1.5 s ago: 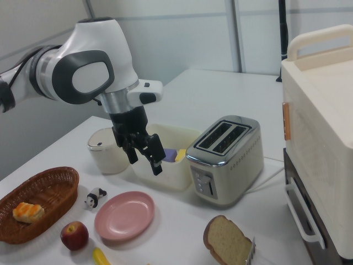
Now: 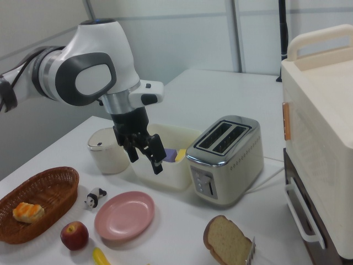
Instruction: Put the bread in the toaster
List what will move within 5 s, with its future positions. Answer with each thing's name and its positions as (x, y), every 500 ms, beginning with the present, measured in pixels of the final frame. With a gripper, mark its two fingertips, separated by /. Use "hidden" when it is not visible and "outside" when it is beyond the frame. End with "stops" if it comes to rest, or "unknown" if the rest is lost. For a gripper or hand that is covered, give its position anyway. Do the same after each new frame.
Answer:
slice of bread: (228, 243) (228, 243) (228, 243) (228, 243) (228, 243) (228, 243) (229, 240) (229, 221) (223, 188) (218, 155) (214, 128)
gripper: (159, 172)/(137, 161) (167, 170)/(145, 160) (173, 167)/(151, 159) (183, 163)/(161, 157) (191, 181)/(166, 179) (216, 216)/(190, 216) (224, 230)/(210, 230) (224, 198)/(221, 199) (206, 142)/(203, 141) (210, 114)/(207, 113) (204, 118)/(201, 117)

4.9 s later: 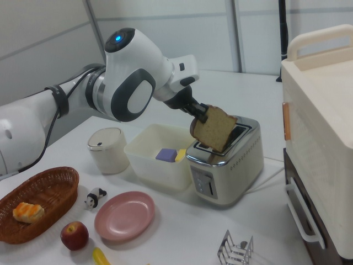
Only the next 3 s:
slice of bread: (213, 128) (218, 128) (222, 129) (225, 133) (231, 142) stops
gripper: (205, 120)/(203, 119) (205, 115)/(203, 114) (217, 124)/(214, 123) (220, 127)/(212, 123) (221, 126)/(199, 117) (164, 157)/(142, 147) (139, 168)/(117, 158)

